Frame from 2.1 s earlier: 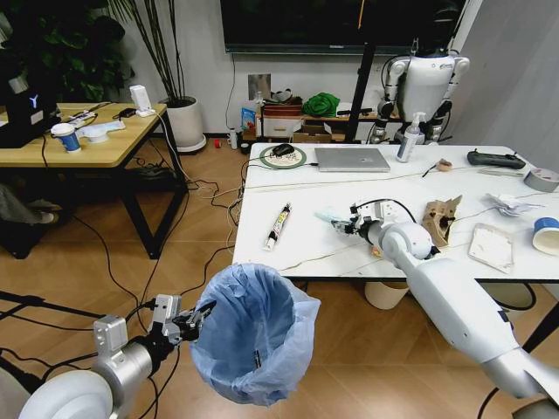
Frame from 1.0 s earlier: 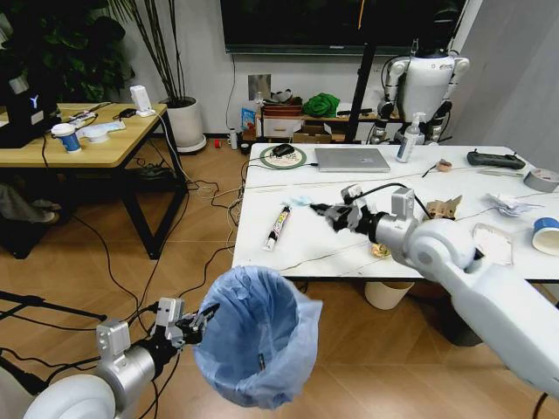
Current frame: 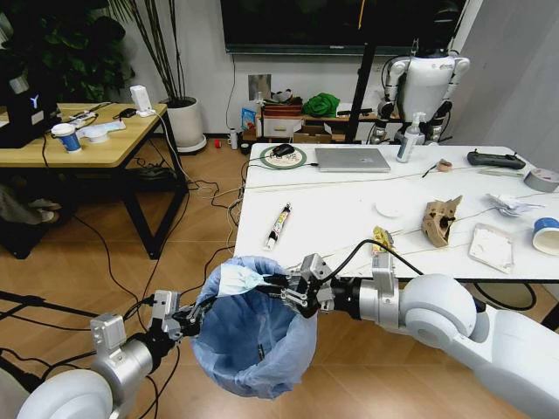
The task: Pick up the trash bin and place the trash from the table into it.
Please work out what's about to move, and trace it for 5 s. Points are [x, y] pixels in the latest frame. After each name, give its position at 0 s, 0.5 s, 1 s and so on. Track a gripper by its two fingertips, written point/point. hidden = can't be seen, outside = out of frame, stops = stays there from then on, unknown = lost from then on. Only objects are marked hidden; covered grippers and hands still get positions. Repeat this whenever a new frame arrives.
trash bin with blue liner: [255, 327] [254, 330] [251, 334] [248, 337] [247, 336] [246, 333] [246, 332] [247, 330] stops
light blue face mask: [243, 280] [259, 310] [266, 332] [263, 334] [262, 333] [261, 331] [261, 329] stops
black and white printed tube: [278, 226] [278, 226] [278, 226] [278, 226] [278, 226] [278, 226] [277, 226] [270, 204] [248, 171] [226, 188] [240, 251]
robot's left gripper: [214, 298]/[214, 298] [213, 299]/[213, 299] [206, 308]/[206, 308] [206, 308]/[206, 308] [206, 306]/[206, 306] [206, 304]/[206, 304] [205, 303]/[206, 303] [206, 302]/[206, 302] [209, 300]/[209, 300] stops
robot's right gripper: [261, 284]/[260, 288] [274, 269]/[261, 294] [292, 202]/[267, 220] [307, 218]/[279, 224] [285, 230]/[256, 235] [286, 233]/[259, 238] [281, 233]/[266, 236] [277, 233]/[277, 233] [272, 186]/[272, 186] [241, 235]/[241, 236] [238, 266]/[238, 266]

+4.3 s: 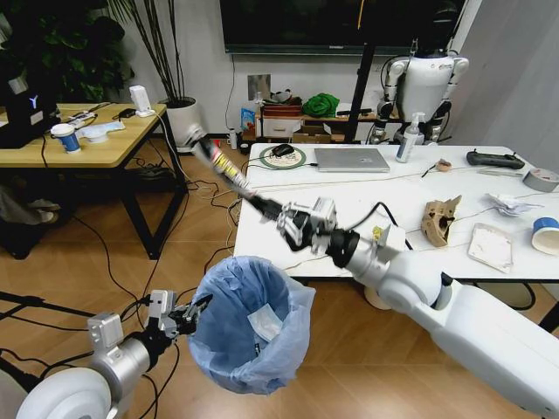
light blue face mask: [266, 323] [264, 325] [261, 328] [258, 328] [256, 329] [258, 333] [258, 333] [257, 331] [257, 329] [262, 333] [262, 333]
black and white printed tube: [220, 162] [234, 225] [248, 289] [256, 333] [256, 347] [258, 352] [258, 351] [258, 350] [258, 348] [262, 353] [262, 353]
yellow snack wrapper: [383, 242] [383, 242] [383, 242] [383, 242] [383, 242] [383, 242] [383, 242] [378, 241] [376, 240] [335, 205] [266, 287]
robot's left gripper: [209, 297]/[209, 297] [210, 295]/[210, 295] [209, 298]/[209, 298] [203, 301]/[204, 301] [207, 304]/[207, 304] [208, 309]/[208, 309] [207, 307]/[208, 307] [206, 306]/[206, 306] [206, 304]/[206, 304] [211, 308]/[211, 308] [211, 308]/[211, 308]
robot's right gripper: [255, 204]/[255, 204] [233, 265]/[233, 265] [244, 257]/[239, 273] [259, 212]/[242, 250] [347, 183]/[316, 201] [410, 225]/[379, 226] [393, 240]/[366, 239] [386, 241]/[375, 242] [381, 242]/[381, 242] [344, 207]/[344, 207] [275, 280]/[275, 280]

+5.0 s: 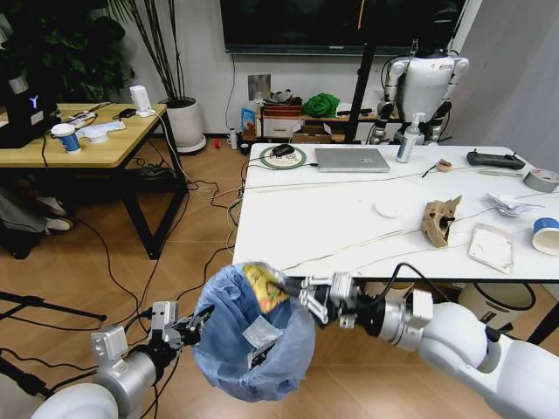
trash bin with blue liner: [253, 332] [252, 330] [251, 329] [251, 329] [252, 336] [254, 339] [254, 341] [254, 341] [255, 340] [255, 341] [257, 345]
yellow snack wrapper: [266, 287] [256, 308] [247, 329] [240, 347] [241, 352] [242, 354] [243, 356] [242, 355] [243, 354] [243, 355] [245, 361]
torn brown cardboard piece: [440, 221] [440, 221] [440, 221] [440, 221] [440, 221] [440, 221] [431, 222] [406, 222] [374, 223] [341, 223] [316, 223]
white round plastic lid: [390, 208] [390, 208] [390, 208] [390, 208] [390, 208] [390, 208] [380, 209] [357, 209] [328, 209] [298, 209] [276, 209]
robot's left gripper: [211, 308]/[211, 308] [210, 308]/[210, 308] [207, 306]/[207, 306] [207, 308]/[207, 307] [209, 314]/[209, 314] [210, 315]/[210, 315] [210, 317]/[211, 317] [210, 316]/[210, 316] [211, 315]/[211, 315] [211, 316]/[211, 316] [213, 321]/[214, 321]
robot's right gripper: [275, 280]/[275, 280] [281, 283]/[276, 296] [374, 187]/[346, 200] [445, 225]/[414, 232] [448, 257]/[418, 263] [446, 267]/[416, 272] [444, 273]/[415, 278] [444, 274]/[415, 279] [443, 273]/[414, 279] [441, 273]/[412, 279] [444, 252]/[410, 263]

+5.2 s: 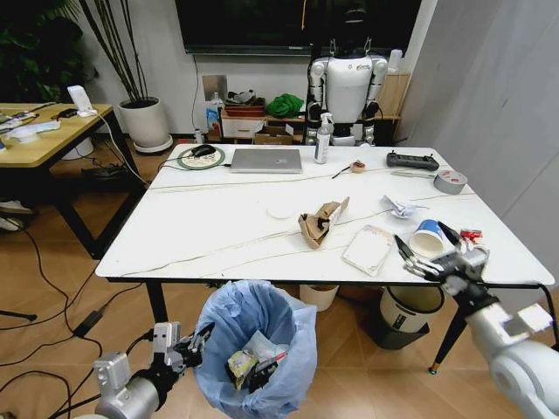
trash bin with blue liner: [255, 350] [248, 353] [243, 354] [241, 351] [237, 350] [237, 349] [237, 348] [238, 348] stops
light blue face mask: [264, 348] [257, 352] [251, 354] [248, 351] [244, 350] [244, 348] [244, 347] [245, 347] stops
black and white printed tube: [264, 368] [257, 373] [251, 375] [249, 372] [245, 370] [244, 369] [244, 368] stops
yellow snack wrapper: [242, 366] [234, 370] [229, 371] [226, 368] [223, 366] [222, 364] [222, 363] [223, 363] [223, 361] stops
torn brown cardboard piece: [321, 223] [321, 223] [321, 223] [321, 223] [321, 223] [324, 220] [325, 219] [324, 219] [327, 218] [319, 216] [312, 205]
robot's left gripper: [211, 325]/[211, 325] [204, 330]/[205, 330] [200, 326]/[200, 326] [198, 324]/[198, 324] [194, 324]/[195, 324] [193, 321]/[193, 321] [195, 321]/[195, 321] stops
robot's right gripper: [434, 224]/[398, 237] [395, 194]/[366, 201] [356, 206]/[330, 211] [338, 226]/[313, 233] [334, 226]/[309, 233] [327, 224]/[303, 230] [346, 207]/[321, 209] [345, 212]/[322, 209] [340, 213]/[326, 211] [331, 214]/[331, 214] [327, 201]/[327, 201]

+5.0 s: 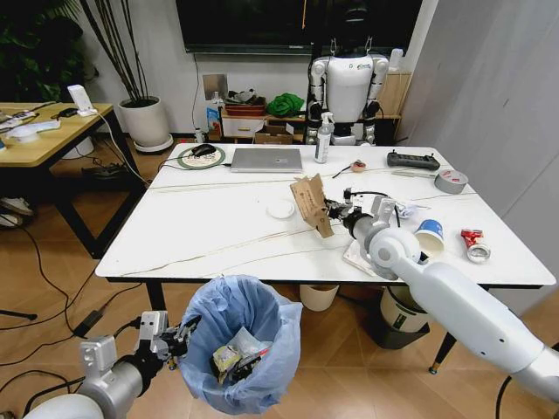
trash bin with blue liner: [240, 345] [240, 340] [240, 337] [240, 336] [240, 336] [236, 336] stops
black and white printed tube: [247, 365] [247, 361] [246, 357] [246, 355] [245, 356] [242, 356] stops
yellow snack wrapper: [226, 360] [227, 356] [228, 352] [229, 351] [228, 351] [224, 352] [218, 351] [219, 352] [223, 355] stops
torn brown cardboard piece: [312, 205] [294, 204] [267, 216] [229, 244] [211, 262] [210, 274] [205, 281] [224, 325] stops
robot's left gripper: [198, 318]/[198, 318] [198, 316]/[198, 316] [197, 312]/[197, 312] [198, 311]/[198, 311] [197, 311]/[197, 311] [192, 312]/[192, 312] stops
robot's right gripper: [327, 201]/[327, 201] [318, 195]/[318, 195] [291, 210]/[290, 211] [256, 242]/[256, 242] [240, 256]/[240, 256] [239, 269]/[239, 269] [236, 274]/[235, 276] [242, 264]/[231, 282] [275, 217]/[251, 233] [303, 206]/[279, 218] [291, 198]/[269, 214]

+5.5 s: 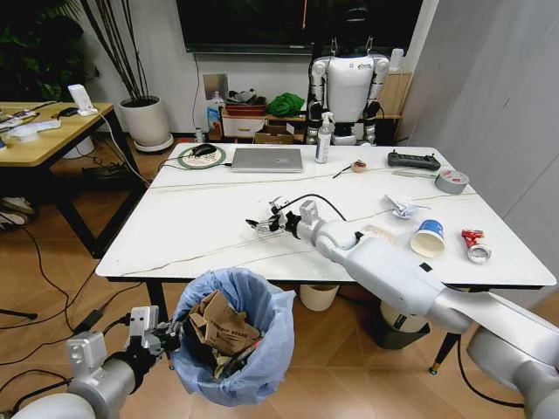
white round plastic lid: [280, 209] [280, 209] [280, 209] [281, 208] [270, 203] [251, 228] [246, 285] [244, 313] [241, 341] [242, 354] [240, 354]
robot's right gripper: [270, 205]/[250, 220] [274, 206]/[255, 221] [279, 209]/[263, 223] [280, 212]/[274, 217] [278, 202]/[278, 202] [243, 241]/[243, 241] [240, 297]/[240, 297] [241, 283]/[239, 303] [280, 222]/[267, 253] [375, 200]/[348, 218] [382, 215]/[351, 230]

